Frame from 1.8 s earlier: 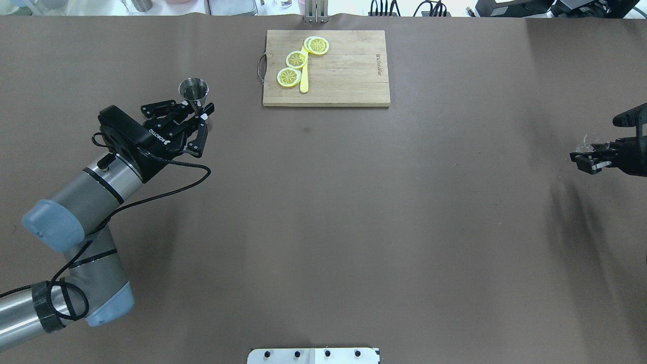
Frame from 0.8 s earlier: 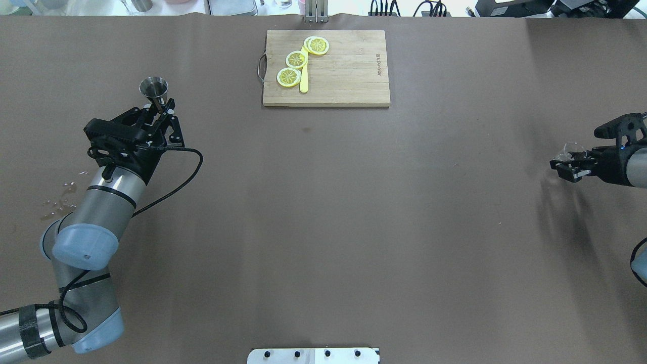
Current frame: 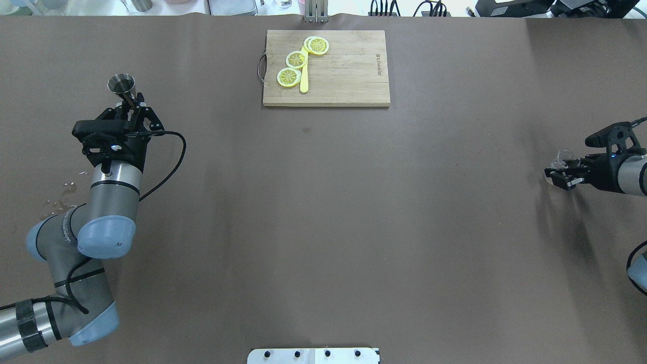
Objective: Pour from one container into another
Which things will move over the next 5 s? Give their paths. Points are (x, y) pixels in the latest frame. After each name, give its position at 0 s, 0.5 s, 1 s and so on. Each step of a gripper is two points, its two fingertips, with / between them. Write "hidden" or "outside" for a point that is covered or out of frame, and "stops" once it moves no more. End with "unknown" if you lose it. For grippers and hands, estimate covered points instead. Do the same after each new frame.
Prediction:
steel double-cone jigger: (133, 99) (112, 95) (95, 99) (79, 103) (79, 107) (87, 108) (95, 110) (98, 112) (99, 114) stops
robot's left gripper: (130, 95)/(140, 94) (109, 92)/(119, 91) (83, 96)/(92, 93) (73, 100)/(81, 96) (73, 104)/(81, 100) (82, 107)/(90, 102) (90, 107)/(97, 103) (93, 110)/(100, 105) (93, 111)/(101, 107) (90, 115)/(105, 105) (82, 122)/(115, 103)
robot's right gripper: (546, 172)/(561, 164) (546, 174)/(561, 166) (543, 178)/(570, 163) (546, 180)/(575, 164) (577, 195)/(605, 180) (620, 213)/(646, 201) outside outside outside outside outside

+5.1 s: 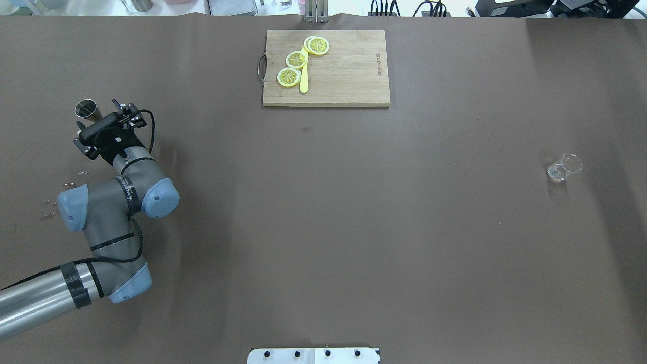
robot's left gripper: (81, 122)/(114, 102) (74, 121)/(108, 100) (47, 120)/(85, 99) (46, 109)/(87, 90) (61, 100)/(109, 88) (106, 106)/(156, 107) (166, 133)/(209, 147) (197, 147)/(235, 170) (193, 121)/(223, 155) (163, 96)/(194, 128) (92, 73)/(129, 99)

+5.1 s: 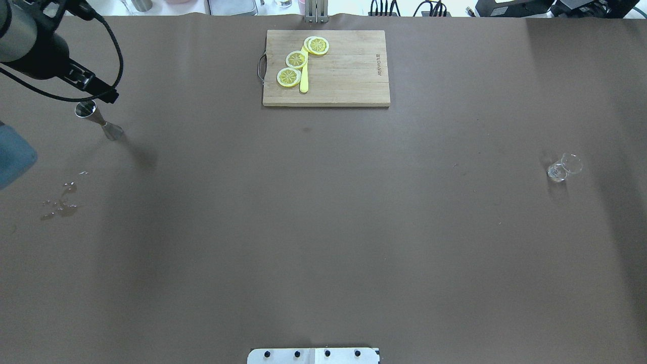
robot's left gripper: (75, 75)/(113, 99) (2, 91)/(39, 109) outside outside outside outside stops

